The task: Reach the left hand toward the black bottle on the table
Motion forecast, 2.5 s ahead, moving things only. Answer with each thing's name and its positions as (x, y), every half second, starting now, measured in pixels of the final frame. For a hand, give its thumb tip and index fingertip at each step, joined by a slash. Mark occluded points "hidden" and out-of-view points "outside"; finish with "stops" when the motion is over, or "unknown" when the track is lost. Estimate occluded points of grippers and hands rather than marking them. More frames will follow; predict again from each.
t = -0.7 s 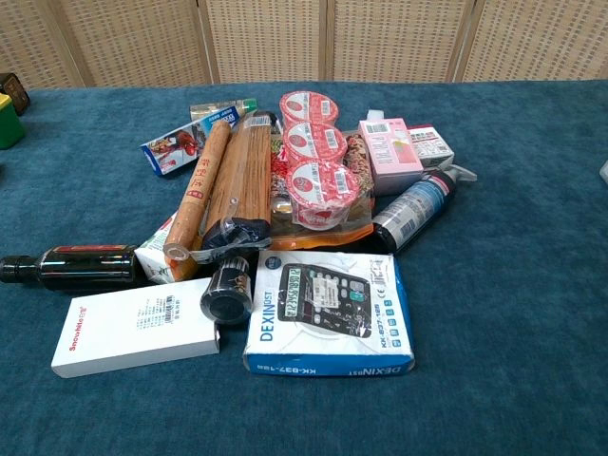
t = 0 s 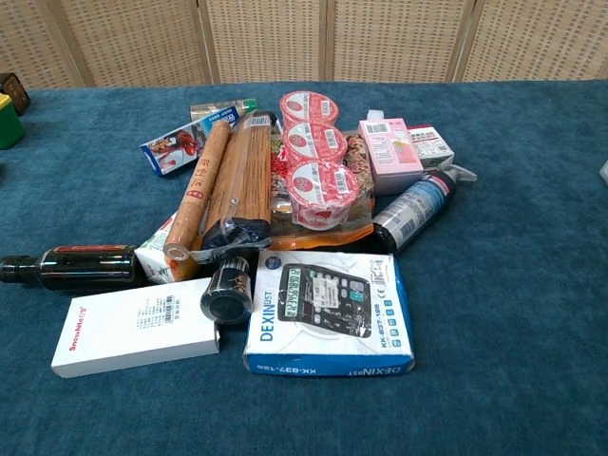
black glass bottle: (79, 268) (79, 268) (79, 268) (81, 264) (75, 242) (63, 218)
white Snowhite box: (137, 328) (137, 328) (137, 328) (143, 325) (152, 321) (152, 321)
left robot hand: outside outside (21, 282)/(69, 200) (77, 289)/(116, 225) (93, 263)/(116, 221) (81, 240)/(96, 197)

